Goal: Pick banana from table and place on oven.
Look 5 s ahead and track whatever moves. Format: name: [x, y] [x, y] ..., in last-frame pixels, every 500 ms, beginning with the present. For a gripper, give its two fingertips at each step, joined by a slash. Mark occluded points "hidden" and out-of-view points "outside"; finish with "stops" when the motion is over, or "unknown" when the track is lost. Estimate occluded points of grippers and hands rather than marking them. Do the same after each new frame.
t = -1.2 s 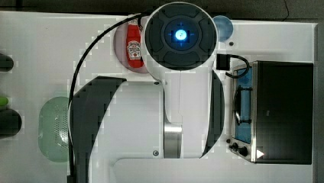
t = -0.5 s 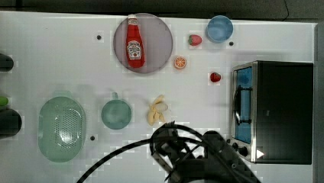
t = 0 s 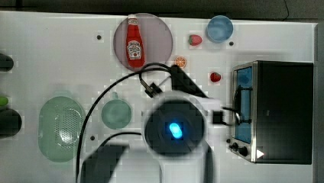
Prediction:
peeled toy banana: hidden hidden [157, 110] hidden hidden hidden hidden [184, 123] [227, 124] [277, 129] [285, 119]
gripper: [181, 120]/[159, 96] [173, 124]/[158, 107] [171, 118]/[156, 103] [167, 126]/[154, 112] [155, 116]/[149, 110] [161, 114]/[154, 108] [167, 114]/[159, 105] [187, 127]/[177, 115] [234, 125]/[225, 114] [296, 135]/[287, 127] [308, 129]/[295, 122]

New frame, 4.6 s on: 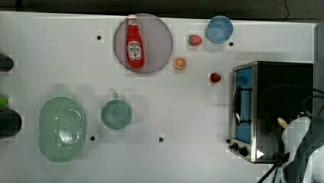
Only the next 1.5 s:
peeled toy banana: [290, 131] [283, 114] [279, 104] [279, 104]
gripper: [307, 135]/[297, 128] [310, 127]/[291, 118] [314, 117]/[286, 105] [306, 130]/[274, 112]

